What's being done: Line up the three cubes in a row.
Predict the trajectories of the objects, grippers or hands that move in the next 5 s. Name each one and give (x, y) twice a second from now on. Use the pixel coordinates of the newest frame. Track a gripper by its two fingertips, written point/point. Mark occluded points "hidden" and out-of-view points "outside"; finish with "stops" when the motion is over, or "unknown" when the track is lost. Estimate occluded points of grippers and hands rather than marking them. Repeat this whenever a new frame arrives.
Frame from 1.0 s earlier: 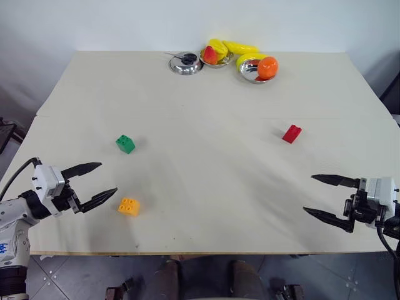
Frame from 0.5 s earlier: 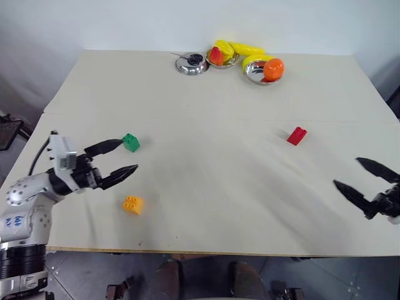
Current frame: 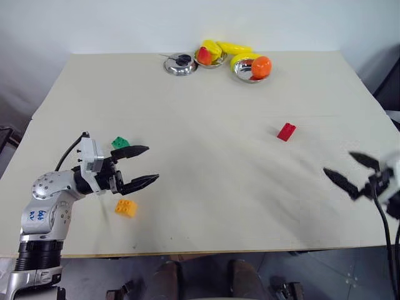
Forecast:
red toy block: (286, 132) (292, 133) (282, 131) (270, 131) (252, 174) (252, 174) (254, 175) (256, 176) stops
green toy block: (121, 146) (124, 144) (117, 146) (118, 146) (117, 147) (117, 147) (119, 146) (124, 145) (126, 143) (121, 145) (129, 141)
left gripper: (149, 148)/(159, 175) (148, 147)/(159, 172) (146, 146)/(157, 171) (146, 149)/(158, 174) (150, 164)/(159, 191) (145, 162)/(155, 189) (111, 172)/(126, 193) (58, 192)/(83, 202) (83, 163)/(106, 173) (117, 139)/(136, 147) (127, 137)/(141, 146)
right gripper: (349, 152)/(323, 169) (300, 125)/(282, 141) (287, 130)/(275, 141) (274, 129)/(266, 139) (254, 167)/(253, 182) (250, 165)/(253, 186) (256, 159)/(260, 188) (267, 159)/(269, 192) (277, 157)/(277, 191) (271, 156)/(269, 191) (276, 159)/(274, 194)

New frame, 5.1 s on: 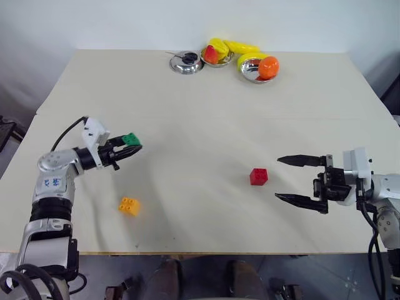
green toy block: (131, 141) (211, 156) (223, 169) (222, 175) (220, 174) (218, 174) (216, 174) (214, 174) stops
left gripper: (129, 136)/(143, 146) (211, 149)/(218, 166) (223, 162)/(228, 179) (222, 166)/(227, 184) (225, 165)/(227, 184) (228, 165)/(227, 184) (184, 131)/(188, 157) (90, 144)/(104, 170) (56, 193)/(72, 214) (103, 192)/(109, 220) (135, 192)/(135, 219)
right gripper: (277, 160)/(274, 194) (300, 163)/(295, 197) (299, 164)/(294, 199) (298, 165)/(293, 200) (298, 162)/(292, 197) (297, 159)/(290, 195) (288, 164)/(285, 200) (269, 173)/(270, 210) (262, 177)/(266, 216) (268, 181)/(273, 219) (276, 187)/(282, 225)

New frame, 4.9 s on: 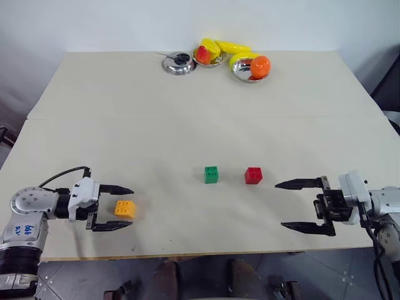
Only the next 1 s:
yellow-orange toy block: (125, 209) (138, 195) (177, 174)
left gripper: (134, 193)/(133, 223) (138, 187)/(144, 204) (177, 165)/(183, 182)
right gripper: (274, 186)/(280, 224) (284, 191)/(288, 229) (300, 199)/(301, 239)

